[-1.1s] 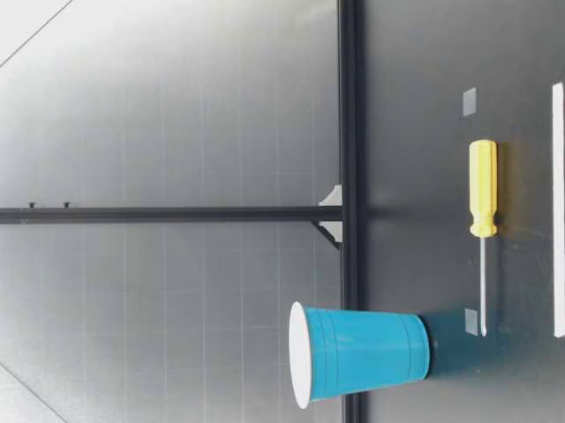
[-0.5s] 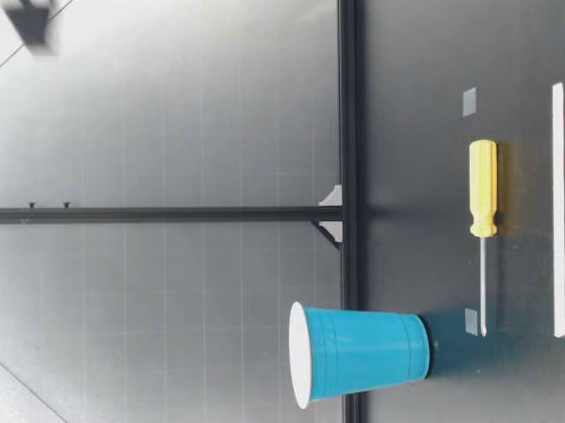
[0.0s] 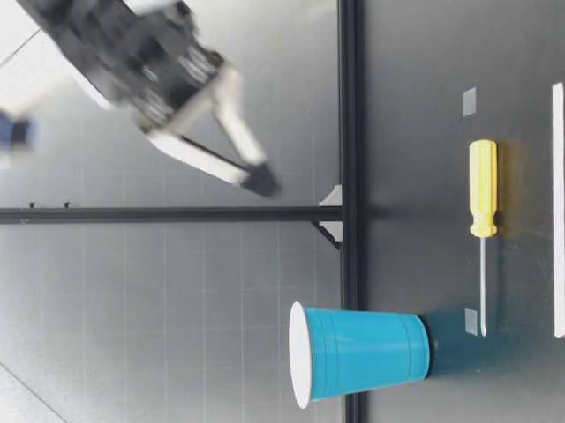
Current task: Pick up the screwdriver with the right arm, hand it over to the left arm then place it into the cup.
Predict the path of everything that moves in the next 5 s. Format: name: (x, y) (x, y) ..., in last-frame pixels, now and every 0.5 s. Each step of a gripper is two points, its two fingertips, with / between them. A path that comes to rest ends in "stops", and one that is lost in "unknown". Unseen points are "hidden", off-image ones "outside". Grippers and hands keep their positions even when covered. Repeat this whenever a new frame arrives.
yellow-handled screwdriver: (483, 220) (483, 220) (483, 220) (484, 220) (439, 223) (322, 229) (242, 254) (188, 291) (182, 301) (187, 310) (193, 321)
right gripper: (272, 196)/(279, 189) (364, 203)/(355, 198) (457, 211)/(431, 207) (509, 217)/(484, 215) (453, 225)/(447, 222) (326, 238)/(329, 232) (244, 266)/(250, 259) (193, 304)/(198, 297) (188, 315)/(193, 308) (187, 307)/(195, 295) (185, 296)/(196, 279)
left gripper: outside outside outside outside outside outside outside (104, 344)/(132, 331) (106, 327)/(123, 321) (112, 328)/(125, 324) (120, 333)/(130, 331)

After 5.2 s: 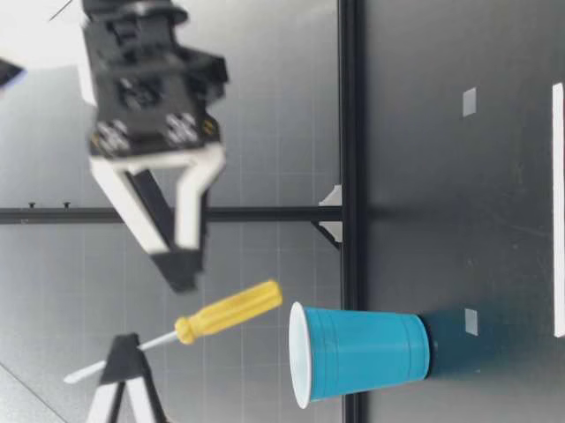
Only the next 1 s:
yellow-handled screwdriver: (195, 325) (215, 375) (260, 364)
right gripper: (184, 292)/(197, 272) (126, 238)/(148, 226) (126, 238)/(148, 226)
left gripper: (124, 336)/(132, 333) (165, 378)/(170, 377) (213, 360)/(218, 360)

